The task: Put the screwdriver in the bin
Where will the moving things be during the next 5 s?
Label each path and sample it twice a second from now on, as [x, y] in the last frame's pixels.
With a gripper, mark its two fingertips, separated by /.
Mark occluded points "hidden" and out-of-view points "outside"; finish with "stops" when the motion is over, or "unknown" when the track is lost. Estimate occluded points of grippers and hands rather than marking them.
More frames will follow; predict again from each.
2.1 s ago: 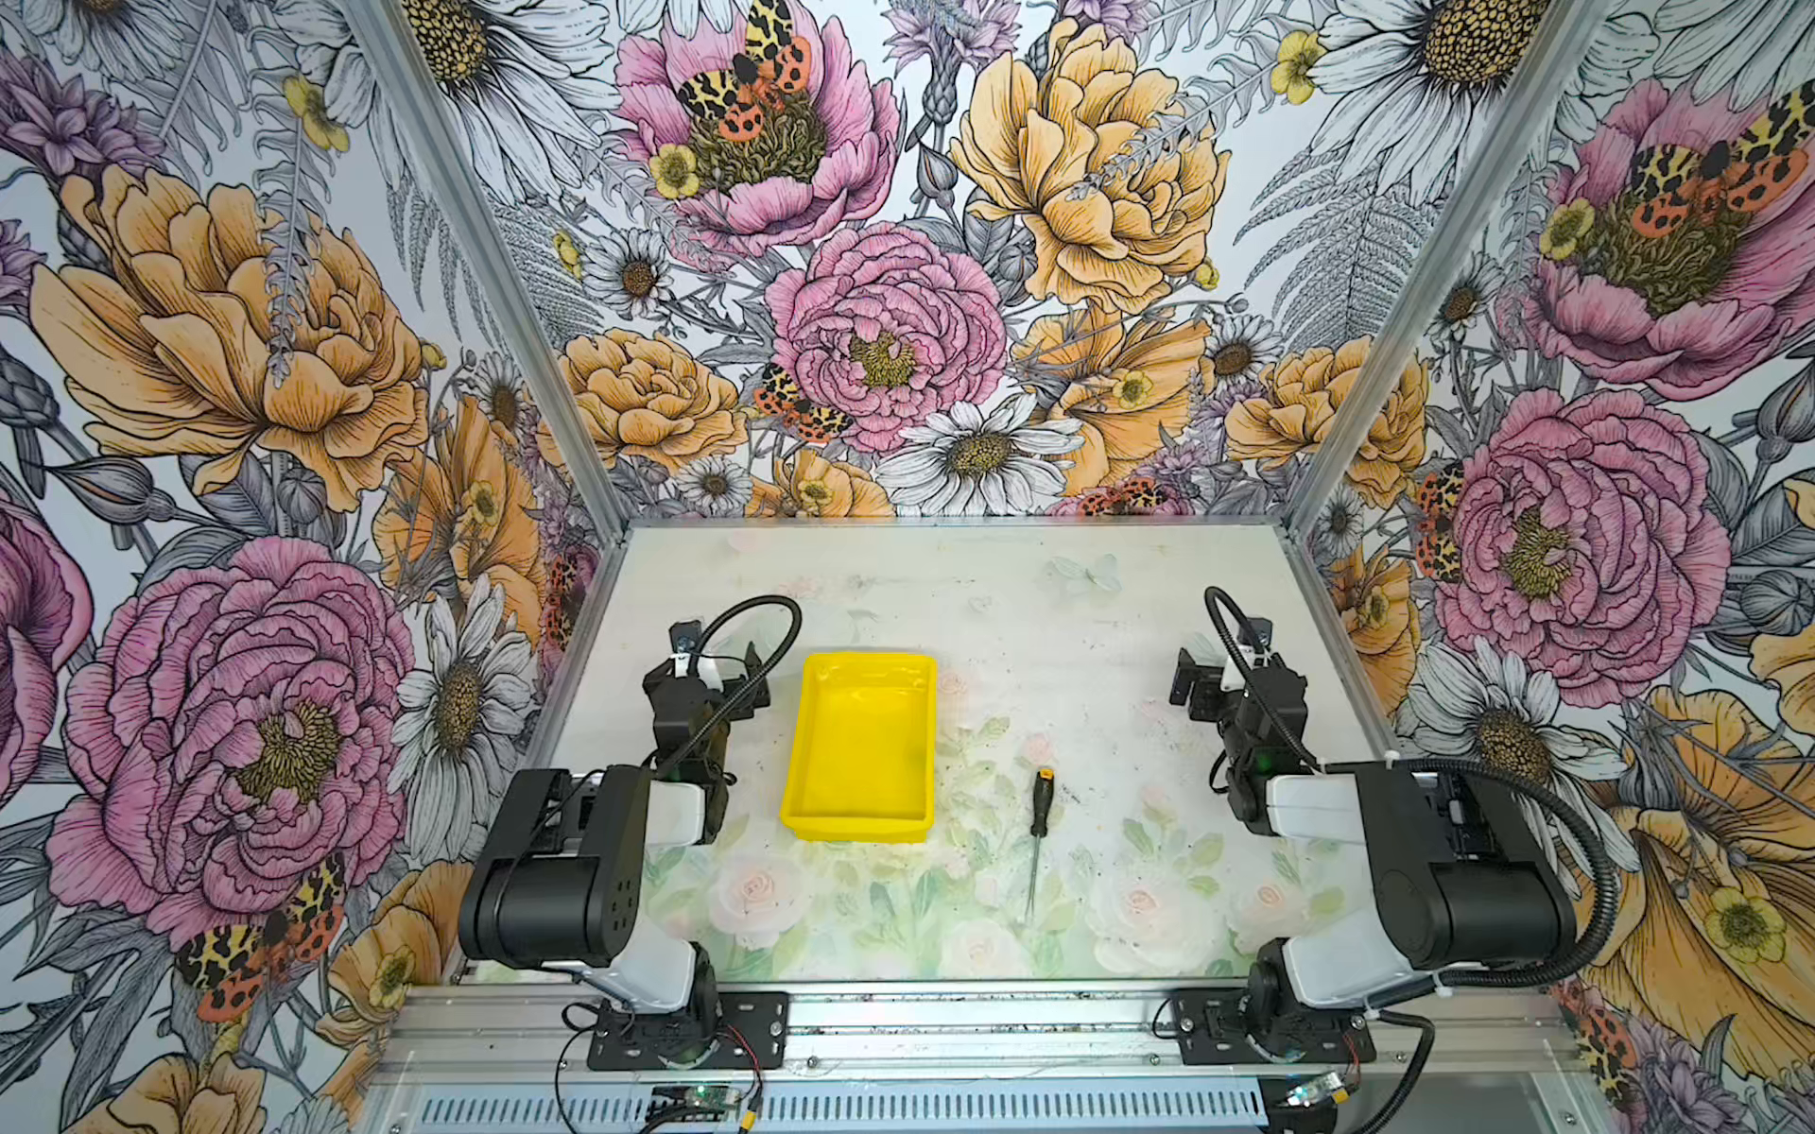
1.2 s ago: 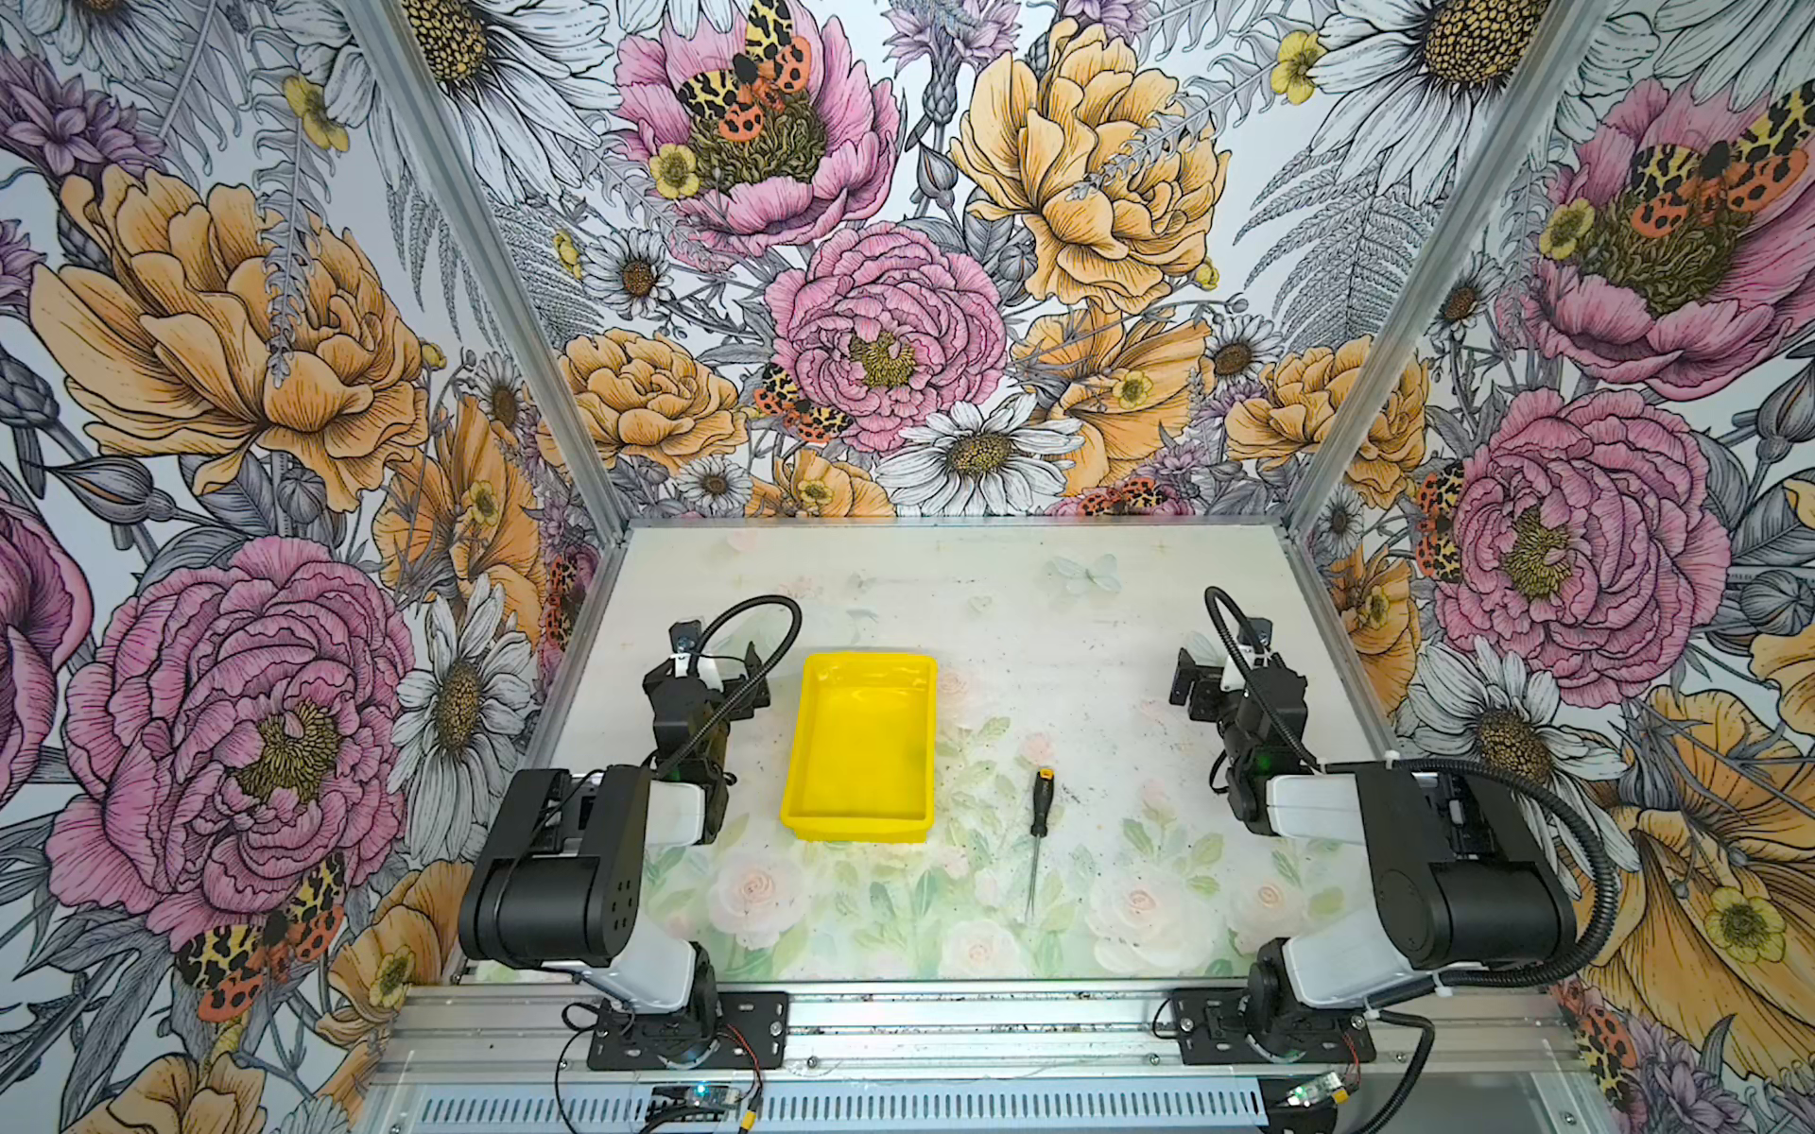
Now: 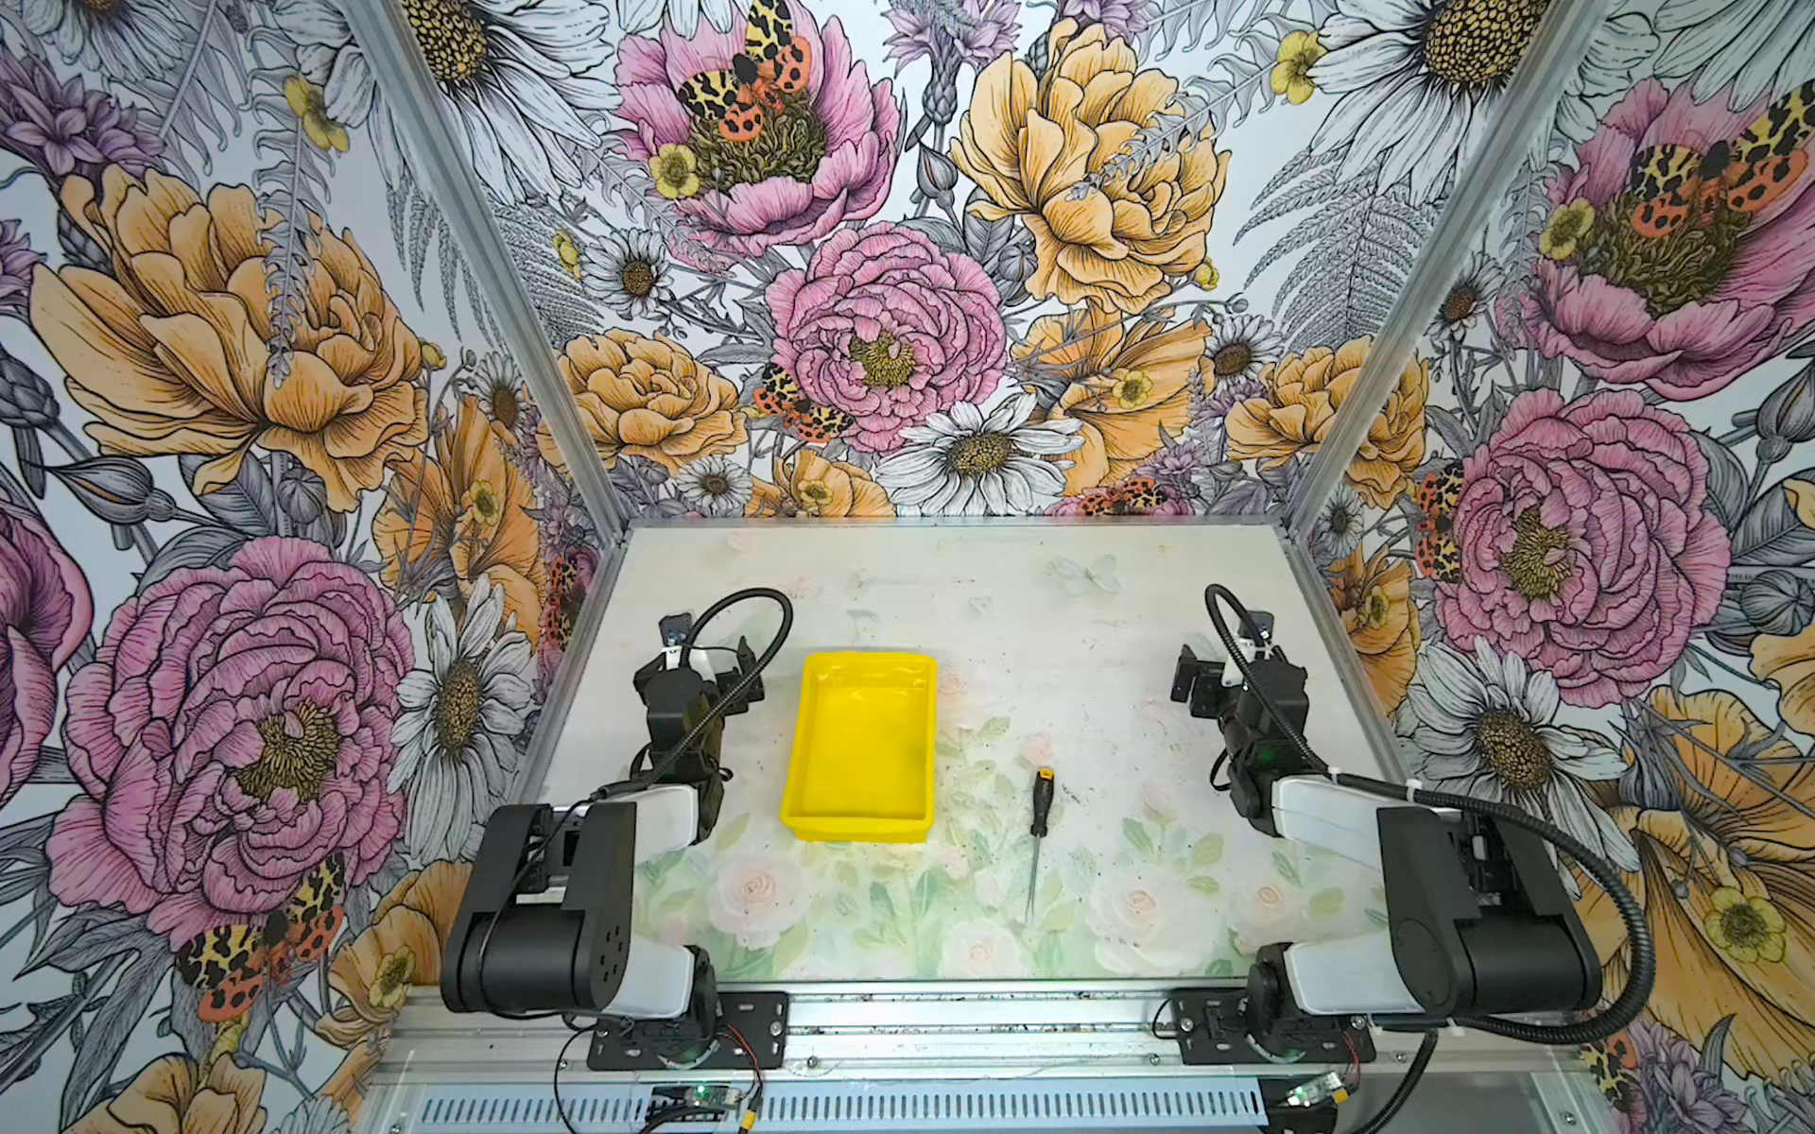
screwdriver with black and orange handle: [1038, 831] [1038, 831] [1038, 831] [1038, 831] [1038, 831] [1037, 832] [1031, 827] [1004, 782] [905, 700] [872, 722] [863, 743]
left gripper: [664, 649]/[746, 641] [662, 639]/[745, 629] [718, 658]/[791, 663] [792, 699]/[850, 720] [845, 739]/[889, 763] [815, 739]/[864, 757] [784, 743]/[841, 757] [774, 746]/[834, 754] [766, 746]/[828, 751] [764, 757]/[824, 764] [762, 765]/[822, 773]
right gripper: [1183, 646]/[1262, 649] [1183, 612]/[1259, 612] [1116, 648]/[1177, 632] [1058, 718]/[1106, 697] [1031, 782]/[1070, 760] [1024, 803]/[1056, 787] [1015, 807]/[1040, 799] [990, 760]/[1015, 751] [894, 677]/[917, 669] [856, 705]/[879, 696] [844, 728]/[867, 719]

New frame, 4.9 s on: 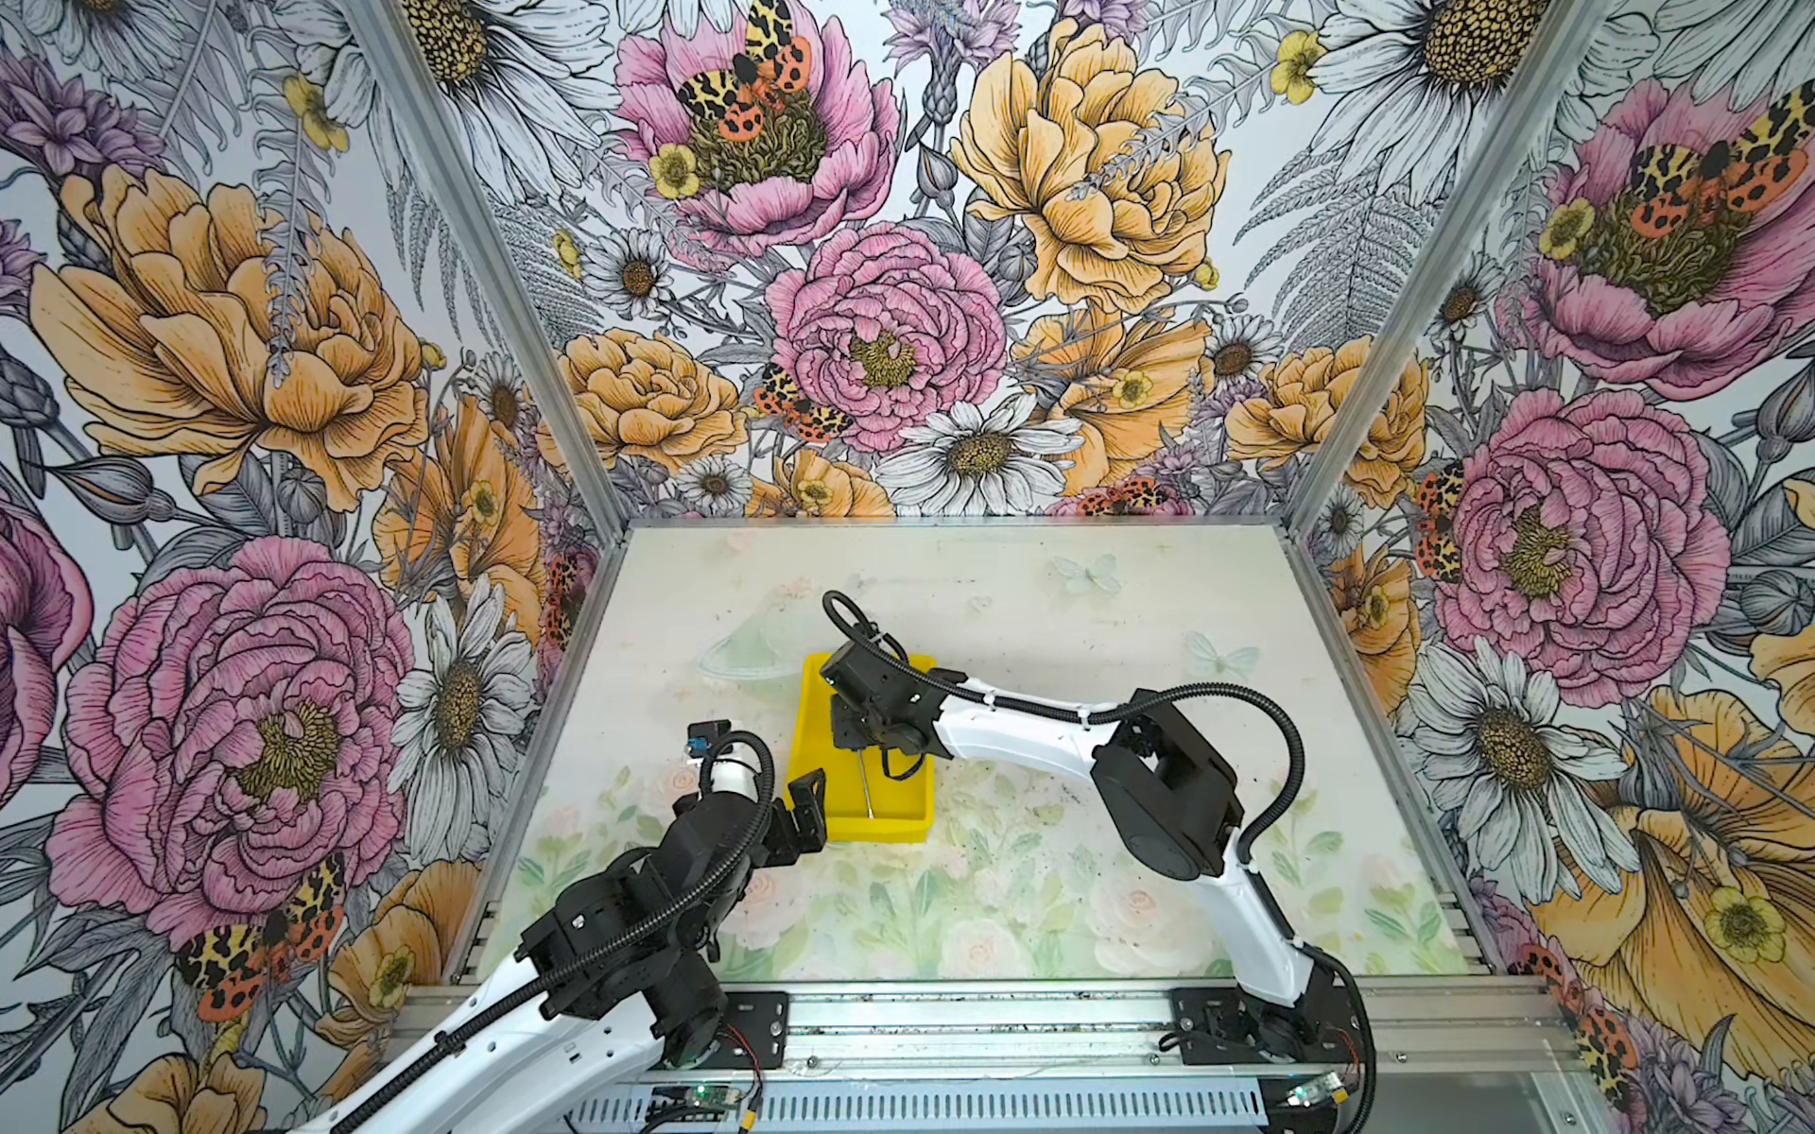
screwdriver with black and orange handle: [859, 743] [872, 745] [869, 721] [883, 742] [887, 753] [897, 764] [906, 773] stops
left gripper: [763, 765]/[822, 774] [760, 763]/[820, 769] [755, 760]/[815, 768] [749, 760]/[811, 766] [746, 760]/[809, 765] [746, 760]/[808, 765] [746, 760]/[808, 765] [744, 759]/[807, 765] [719, 749]/[785, 751] [663, 719]/[735, 711] [656, 705]/[735, 699]
right gripper: [842, 729]/[865, 720] [847, 726]/[873, 715] [845, 704]/[871, 692] [852, 727]/[880, 713] [846, 751]/[889, 730] [850, 764]/[898, 739] [858, 778]/[906, 750] [874, 771]/[920, 743] [983, 733]/[1030, 709] [1208, 712]/[1285, 721] [1206, 722]/[1282, 728]

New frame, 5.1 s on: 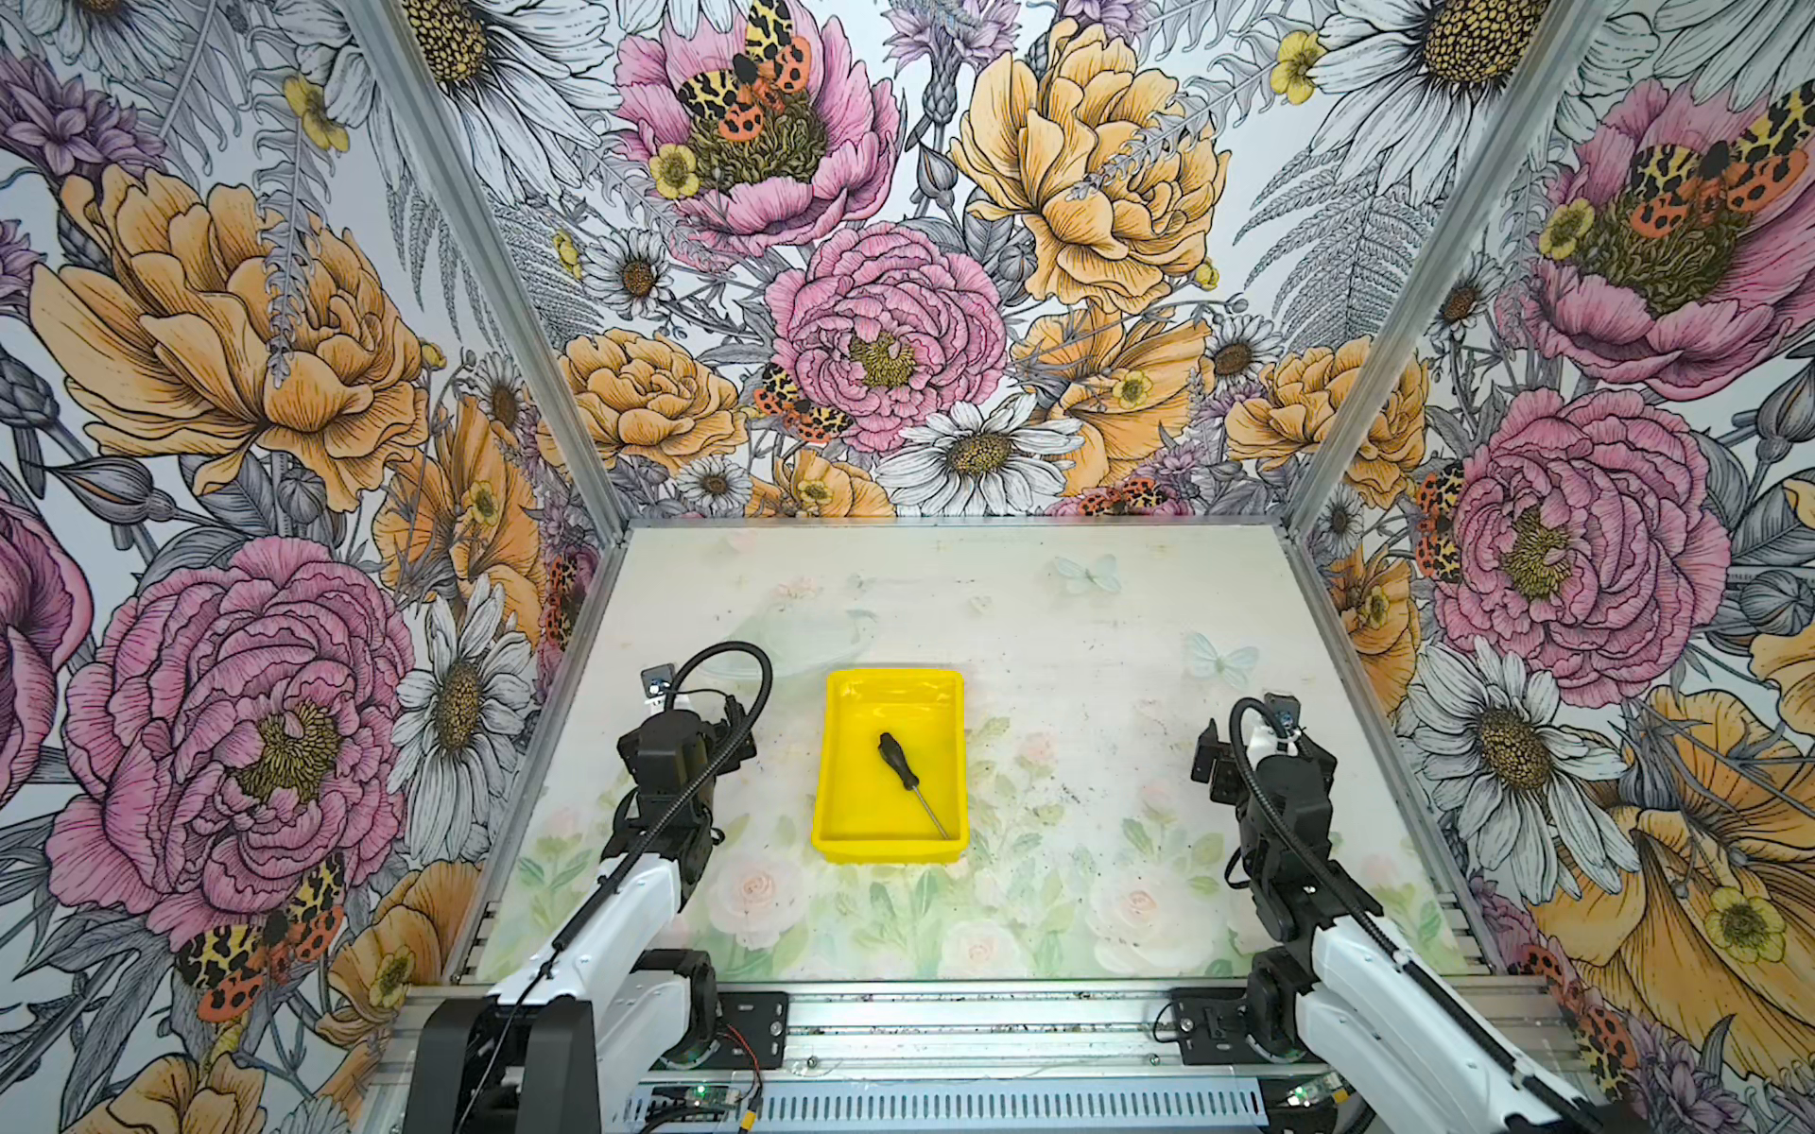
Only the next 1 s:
left gripper: [655, 703]/[735, 697] [655, 669]/[732, 663] [666, 658]/[746, 652]
right gripper: [1205, 723]/[1282, 729] [1177, 672]/[1256, 678] [1185, 649]/[1262, 655]

